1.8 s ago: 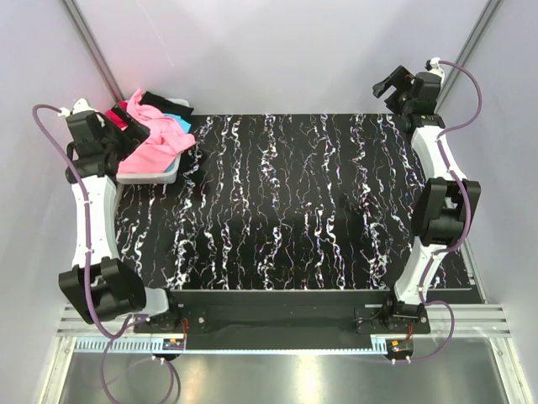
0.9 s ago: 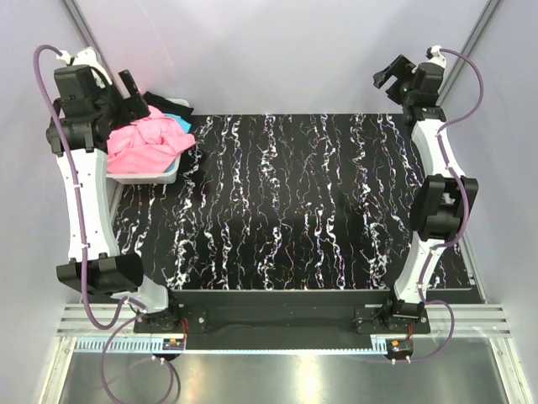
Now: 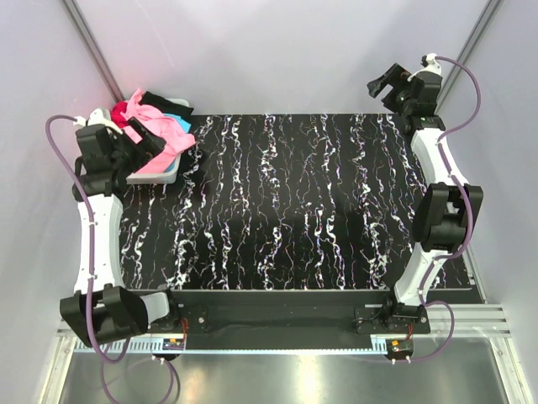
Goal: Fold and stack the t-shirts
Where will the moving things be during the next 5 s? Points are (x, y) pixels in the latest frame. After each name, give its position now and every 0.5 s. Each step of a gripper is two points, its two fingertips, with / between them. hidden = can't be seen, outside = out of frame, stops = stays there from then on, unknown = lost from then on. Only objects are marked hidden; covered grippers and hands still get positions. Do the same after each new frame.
robot's left gripper: (141, 157)/(163, 140) (135, 144)/(158, 126) (138, 139)/(160, 121) (134, 143)/(159, 128) (137, 146)/(158, 128) (134, 149)/(151, 130) (126, 148)/(145, 128) (130, 140)/(146, 121) (135, 149)/(148, 133) (138, 148)/(148, 137) (144, 141)/(144, 141)
robot's right gripper: (369, 85)/(389, 98) (368, 72)/(387, 84) (365, 80)/(383, 93) (360, 102)/(377, 117) (367, 101)/(386, 116) (388, 114)/(410, 131) (393, 104)/(415, 120) (392, 87)/(415, 102) (392, 87)/(415, 102) (392, 86)/(415, 101) (390, 83)/(413, 97)

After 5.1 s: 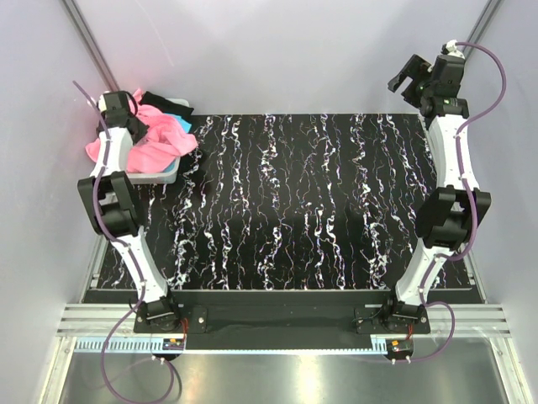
pink t-shirt: (145, 141) (150, 76) (186, 91) (301, 188) (306, 193) stops
robot's left gripper: (142, 134)/(142, 134) (118, 26)/(118, 26) (172, 26)/(172, 26) (287, 164)/(287, 164) (274, 174)/(300, 181) (264, 153)/(291, 156) (243, 171)/(267, 168) (245, 186)/(267, 182) (256, 194)/(277, 192) (267, 202)/(284, 200) (276, 202)/(277, 202)
robot's right gripper: (390, 83)/(413, 98) (390, 83)/(413, 98) (394, 87)/(418, 102) (396, 102)/(420, 117) (375, 118)/(397, 129) (360, 125)/(381, 135) (322, 148)/(340, 156) (303, 179)/(317, 184) (302, 185)/(306, 186) (326, 164)/(326, 164) (343, 177)/(343, 177)

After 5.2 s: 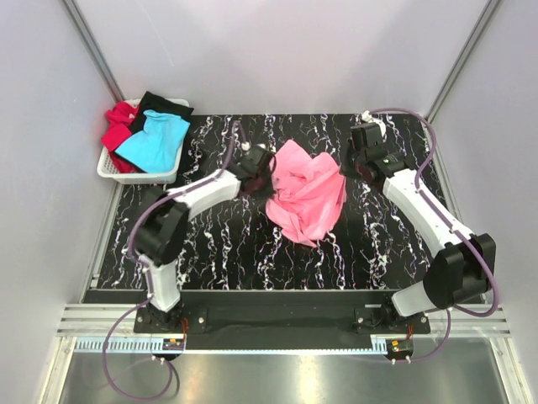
pink t-shirt: (306, 193) (266, 153) (276, 187) (283, 202) (281, 207) (281, 207) (281, 207) (286, 206) (277, 213) stops
robot's left gripper: (271, 195)/(271, 195) (217, 146)/(217, 146) (251, 196)/(251, 196) (239, 209)/(268, 204) (208, 213)/(235, 204) (222, 199)/(249, 194) (241, 201)/(241, 201) (243, 230)/(243, 230) (205, 202)/(233, 190) (182, 192)/(203, 180) (188, 193)/(206, 183)
robot's right gripper: (345, 169)/(345, 169) (335, 107)/(335, 107) (337, 116)/(337, 116) (349, 138)/(349, 138) (356, 145)/(366, 148) (329, 142)/(352, 148) (321, 156)/(344, 164) (321, 163)/(344, 170) (316, 169)/(339, 176) (343, 165)/(364, 176) (345, 169)/(366, 180)

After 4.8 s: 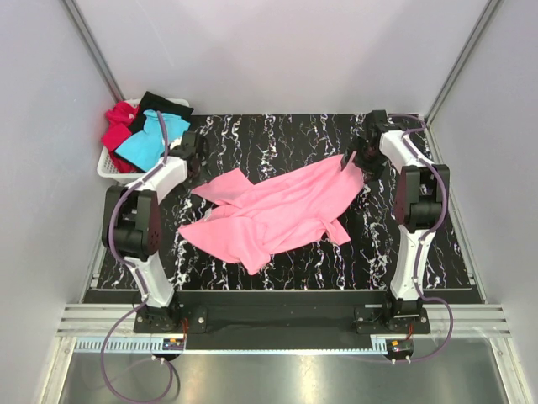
pink t-shirt: (277, 213) (277, 213) (277, 213) (278, 212) (278, 212) (278, 212) (279, 211) (279, 198) (278, 173) (275, 154) (281, 183)
robot's left gripper: (187, 192)/(206, 182) (191, 197)/(207, 189) (196, 194)/(204, 189) (207, 185)/(207, 185) (217, 174)/(217, 174) (219, 172)/(219, 172) (221, 171)/(221, 171) (221, 150)/(221, 150) (200, 108)/(200, 108) (176, 94)/(176, 94) (169, 75)/(170, 75)
robot's right gripper: (344, 170)/(365, 181) (347, 165)/(367, 176) (354, 166)/(374, 178) (356, 159)/(375, 169) (352, 146)/(370, 155) (351, 152)/(363, 158) (355, 155)/(355, 155) (356, 136)/(356, 136) (379, 80)/(379, 80) (397, 88)/(397, 88) (412, 101)/(412, 101)

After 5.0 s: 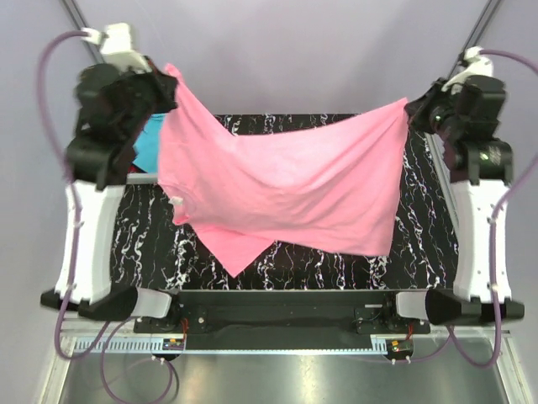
pink t-shirt: (282, 184) (297, 235) (298, 235) (303, 233) stops
robot's left gripper: (176, 79)/(176, 79) (234, 176)/(234, 176) (212, 187)/(235, 183) (218, 178)/(237, 176) (241, 186)/(249, 187) (257, 203)/(257, 203) (270, 223)/(270, 223) (248, 179)/(267, 186) (267, 208)/(281, 219) (269, 219)/(281, 232) (272, 222)/(282, 234)
robot's right gripper: (407, 106)/(407, 106) (365, 181)/(365, 181) (373, 182)/(373, 182) (386, 188)/(386, 188) (376, 170)/(392, 177) (366, 164)/(382, 172) (366, 173)/(381, 181) (366, 178)/(382, 186) (367, 185)/(383, 192) stops

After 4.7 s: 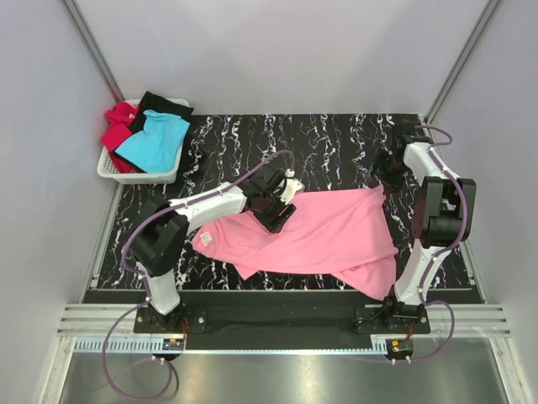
pink t-shirt: (304, 236) (304, 236) (304, 236) (304, 235) (304, 235) (303, 234) (297, 223) (293, 203) (290, 156) (282, 105) (285, 113)
robot's left gripper: (269, 219)/(280, 231) (272, 225)/(281, 236) (276, 232)/(276, 232) (262, 196)/(262, 196) (249, 189)/(249, 189) (243, 186)/(243, 186) (219, 145)/(219, 145) (220, 163)/(220, 163) (198, 52)/(198, 52) (152, 15)/(152, 15) (121, 4)/(121, 4)
robot's right gripper: (367, 185)/(383, 193) (367, 187)/(384, 195) (368, 187)/(385, 195) (375, 185)/(393, 194) (375, 184)/(388, 191) (379, 186)/(379, 186) (373, 137)/(373, 137) (361, 205)/(361, 205) (391, 76)/(391, 76) (432, 16)/(432, 16) (463, 11)/(463, 11)

